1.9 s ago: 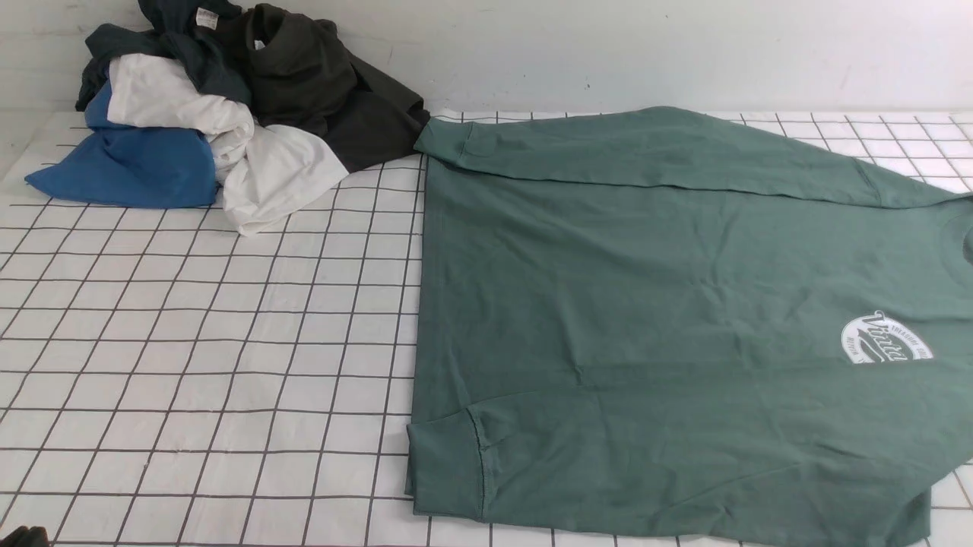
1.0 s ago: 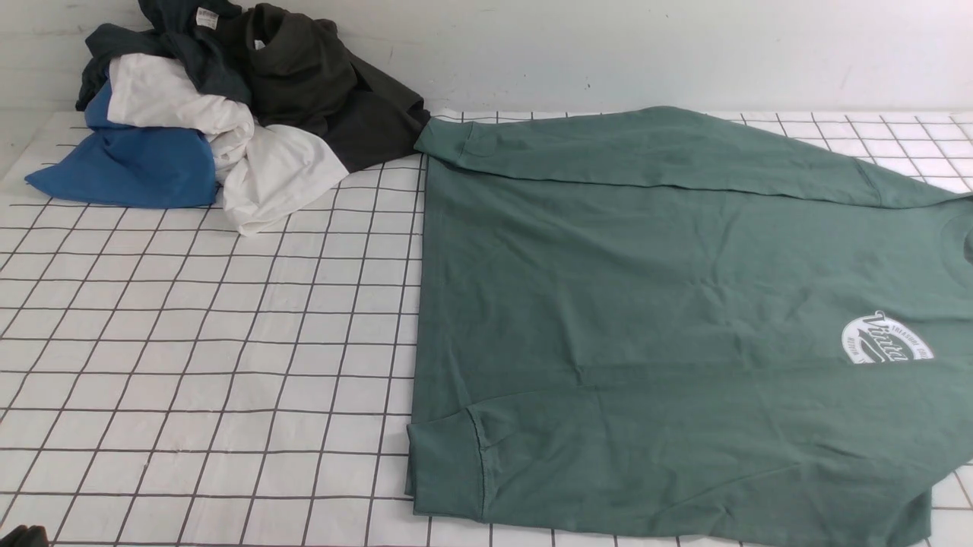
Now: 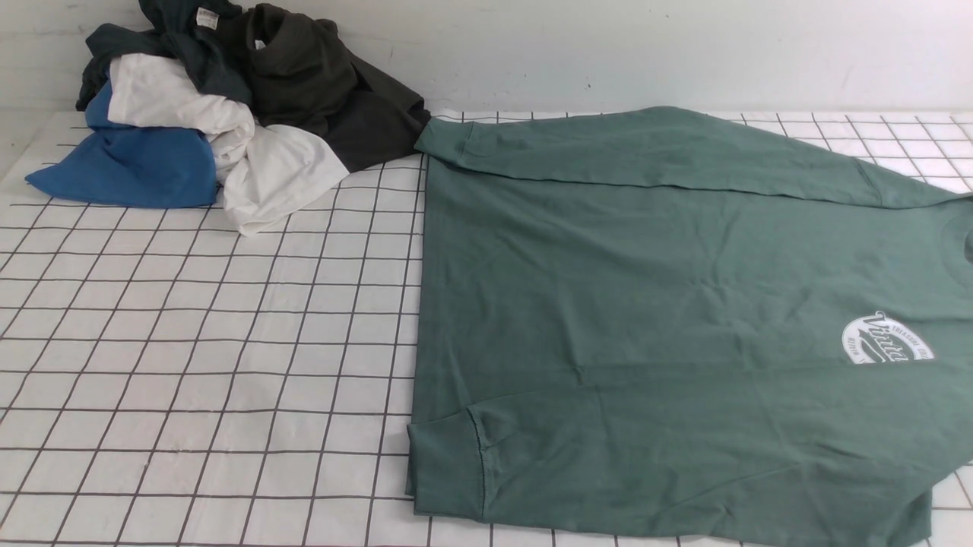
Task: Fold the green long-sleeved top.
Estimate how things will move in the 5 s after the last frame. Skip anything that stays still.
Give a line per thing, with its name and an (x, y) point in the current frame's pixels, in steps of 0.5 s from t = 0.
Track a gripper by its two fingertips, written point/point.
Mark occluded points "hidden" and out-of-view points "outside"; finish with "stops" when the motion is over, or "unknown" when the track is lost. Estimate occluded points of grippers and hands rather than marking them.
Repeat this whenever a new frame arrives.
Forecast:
green long-sleeved top: (687, 327) (687, 327) (687, 327) (686, 322) (683, 312) (681, 304) (681, 304) (681, 304) (681, 304) (679, 307) (671, 320)
robot's left gripper: outside (170, 299)/(170, 299) (393, 413)/(419, 420) (439, 447)/(445, 449) (462, 285)/(464, 287) (456, 195)/(461, 198) (423, 111)/(457, 118) (399, 175)/(433, 181) (317, 182)/(349, 191) (299, 221)/(330, 232) (370, 182)/(399, 189)
robot's right gripper: outside outside (839, 493)/(840, 492) (836, 486)/(837, 485) (836, 483)/(837, 483) (836, 483)/(837, 483) (785, 438)/(786, 437) (535, 427)/(544, 417) (402, 510)/(429, 463) (416, 469)/(418, 466) (384, 489)/(386, 486)

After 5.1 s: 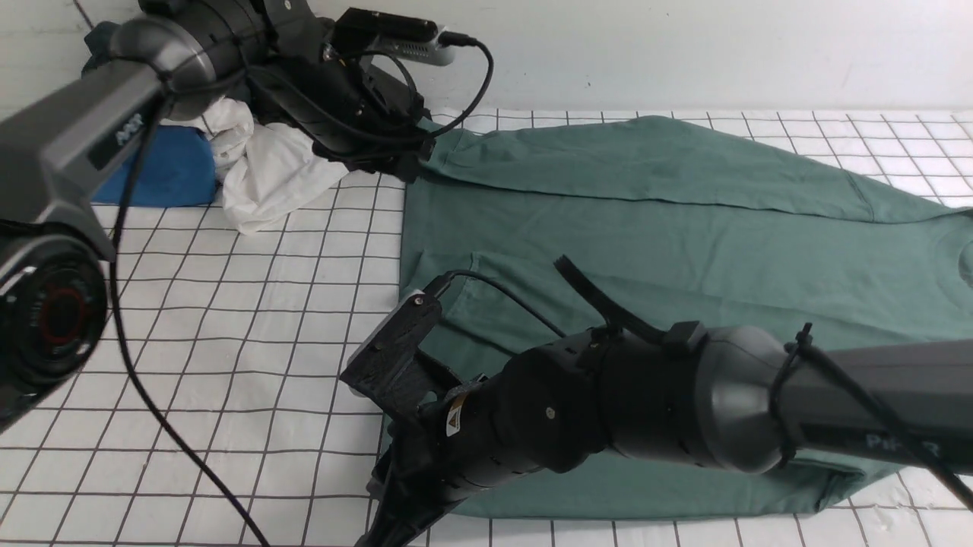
robot's left gripper: (382, 160)/(415, 169) (387, 154)/(431, 155) (424, 161)/(425, 160) (453, 107)/(453, 107) (393, 138)/(425, 141) (429, 143)/(431, 144) (422, 80)/(425, 80) (382, 160)/(402, 165) (380, 116)/(407, 118) (406, 159)/(407, 159) (423, 26)/(424, 26)
robot's right gripper: (377, 488)/(382, 481) (416, 501)/(450, 458) (442, 481)/(479, 444) (502, 444)/(538, 409) (516, 449)/(551, 414) (514, 456)/(550, 421) (596, 407)/(632, 368) (594, 397)/(631, 358) (582, 385)/(619, 347) (581, 393)/(617, 355) (618, 394)/(655, 355)

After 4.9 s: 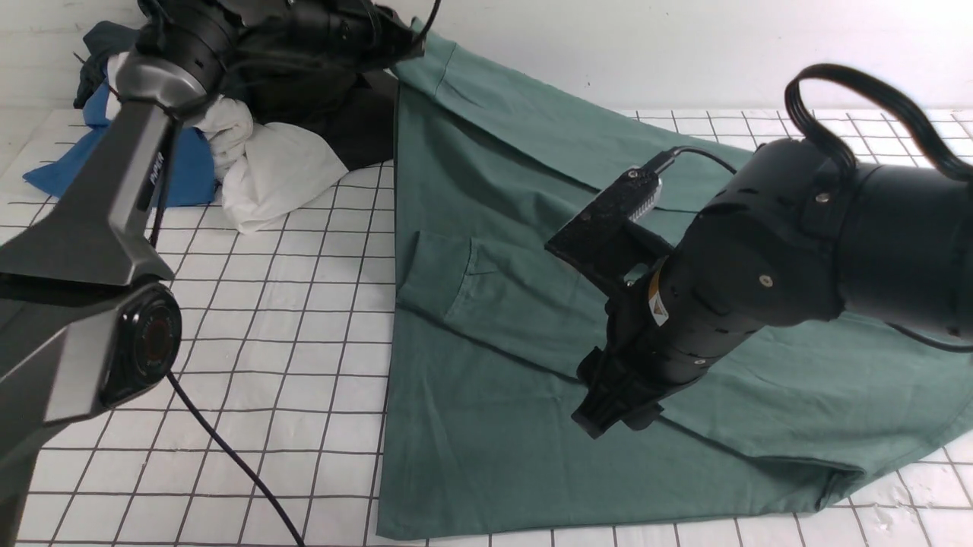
green long-sleeved top: (655, 310) (664, 330) (664, 334) (664, 334) (664, 334) (665, 334) (665, 334) (666, 339) (665, 349) stops
robot's left gripper: (418, 40)/(419, 41) (415, 107)/(417, 107) (382, 96)/(410, 98) (360, 132)/(395, 131) (367, 137)/(399, 131) (400, 147)/(402, 147) (423, 75)/(424, 75) (456, 131)/(457, 131) (466, 225)/(468, 226) (430, 313)/(441, 319) (392, 288)/(430, 312)
robot's right gripper: (602, 399)/(637, 359) (662, 346)/(704, 313) (655, 357)/(697, 324) (641, 367)/(681, 334) (633, 365)/(673, 333) (626, 360)/(666, 328) (650, 367)/(689, 333) (919, 292)/outside (881, 387)/(944, 374) (871, 385)/(933, 374) (860, 356)/(914, 345)

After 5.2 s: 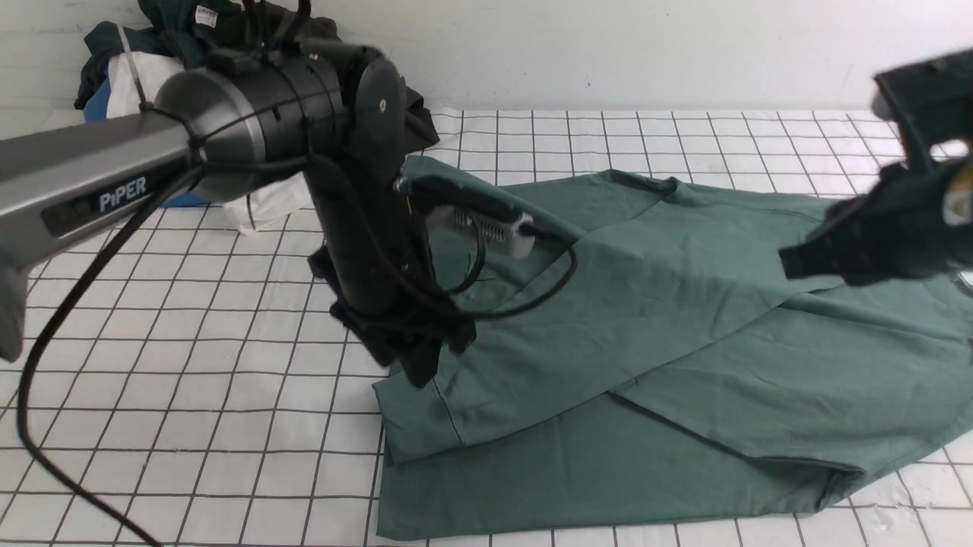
robot's left gripper: (394, 362)/(423, 379) (393, 506)/(415, 517) outside (398, 539)/outside (404, 464)/(422, 516) (417, 486)/(415, 539) (413, 518)/(413, 533) (402, 510)/outside (391, 473)/(391, 475) (283, 451)/(284, 453) (216, 400)/(217, 401)
robot's right gripper: (815, 249)/(836, 243) (642, 159)/(642, 159) (598, 190)/(598, 190) (676, 111)/(676, 111) (750, 57)/(750, 57) (849, 143)/(849, 143) (880, 202)/(880, 202) (856, 212)/(856, 212) (854, 217)/(854, 217) (855, 431)/(859, 425) outside/(957, 479)

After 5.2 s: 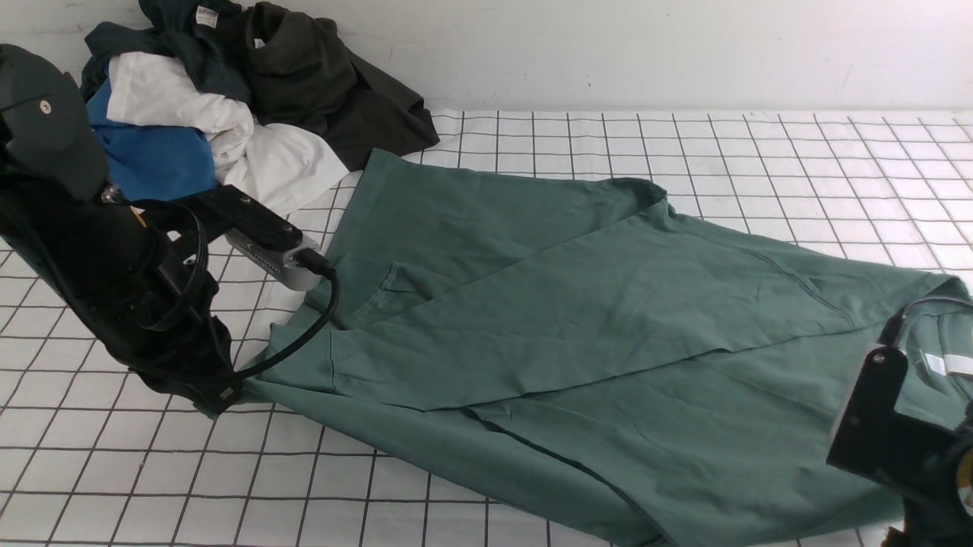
green long-sleeved top: (638, 345) (616, 307) (593, 269) (609, 279) (613, 279) (613, 277) (613, 277) (613, 277) (642, 275) (640, 276) (549, 284)
robot's left gripper: (219, 399)/(220, 401) (208, 382)/(209, 383) (242, 153)/(243, 153) (307, 142)/(329, 146) (309, 165)/(324, 168) (322, 188)/(322, 188) (76, 188)/(76, 188) (31, 375)/(31, 375) (57, 415)/(57, 415) (69, 361)/(69, 361) (114, 378)/(114, 378)
robot's right gripper: outside/(921, 484) (948, 458)/(949, 457) (942, 236)/(943, 235) (848, 214)/(869, 202) (660, 230)/(660, 230) (680, 194)/(682, 194) (934, 241)/outside (911, 328)/(971, 336) outside (784, 124)/(787, 124) (431, 245)/(436, 244)

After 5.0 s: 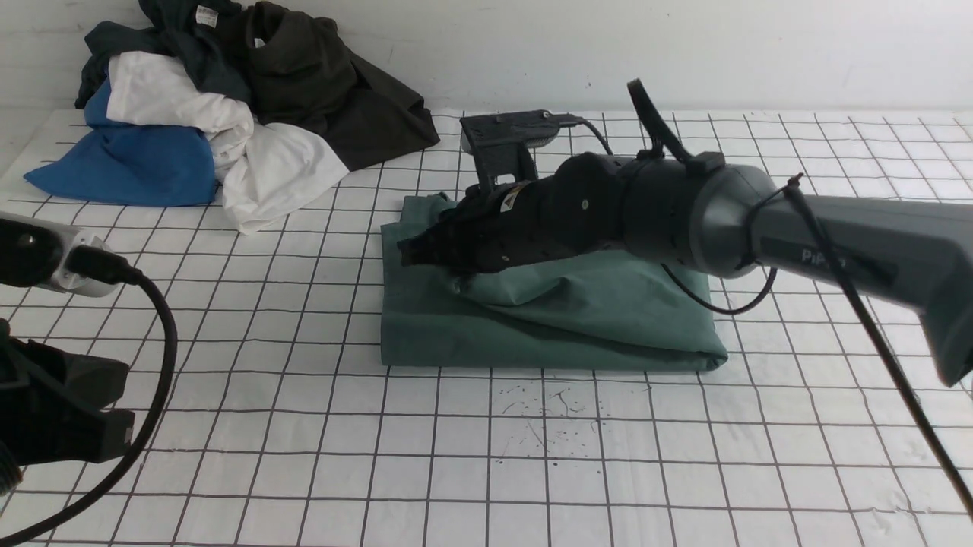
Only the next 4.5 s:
robot's left gripper: (114, 378)/(114, 378) (118, 386)/(118, 387) (161, 354)/(161, 354) (62, 359)/(62, 359) (55, 357)/(55, 357) (55, 357)/(55, 357) (55, 357)/(55, 357) (56, 358)/(56, 358) (55, 358)/(56, 358) (68, 417)/(68, 417)
robot's right gripper: (431, 245)/(436, 244) (402, 223)/(425, 216) (393, 213)/(393, 213) outside outside (856, 413)/(856, 413) (889, 493)/(889, 493) outside stops

